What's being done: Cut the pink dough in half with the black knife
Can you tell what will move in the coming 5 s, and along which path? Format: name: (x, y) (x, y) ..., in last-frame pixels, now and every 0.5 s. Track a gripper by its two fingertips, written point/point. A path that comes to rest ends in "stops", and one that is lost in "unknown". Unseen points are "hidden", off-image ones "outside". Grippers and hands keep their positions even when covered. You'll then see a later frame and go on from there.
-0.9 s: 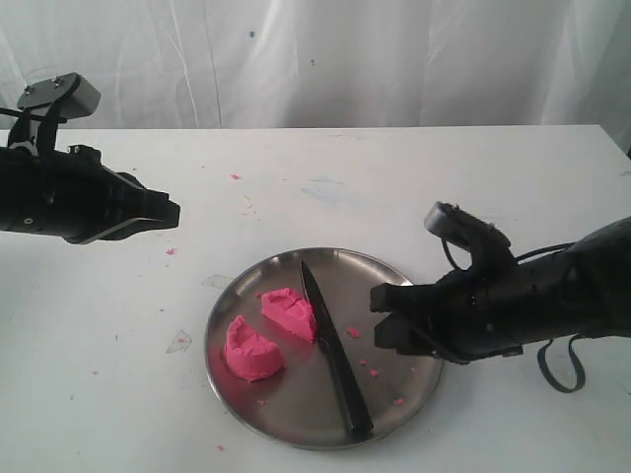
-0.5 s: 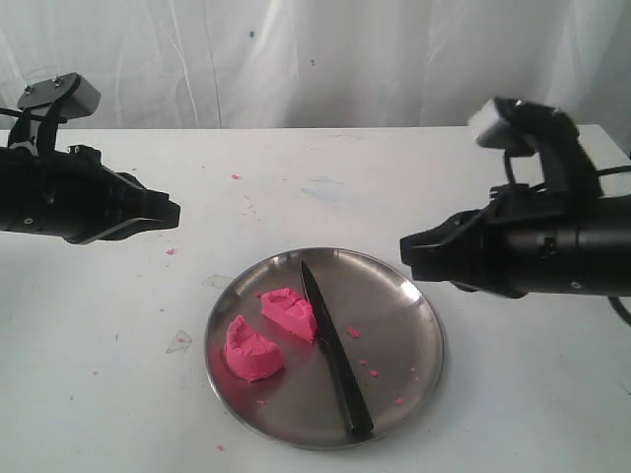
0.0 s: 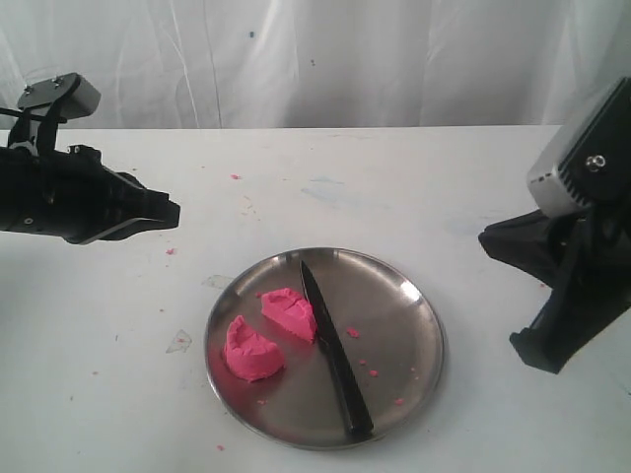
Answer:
robot's left gripper: (174, 215)/(178, 215) (174, 215)/(178, 215) (174, 215)/(178, 215) (174, 215)/(178, 215) (174, 215)/(178, 215) (174, 215)/(178, 215) (174, 215)/(177, 215) (174, 215)/(177, 215) (126, 162)/(129, 162) (28, 261)/(32, 262) outside
robot's right gripper: (489, 241)/(489, 240) (503, 231)/(503, 231) outside outside outside outside outside outside outside stops

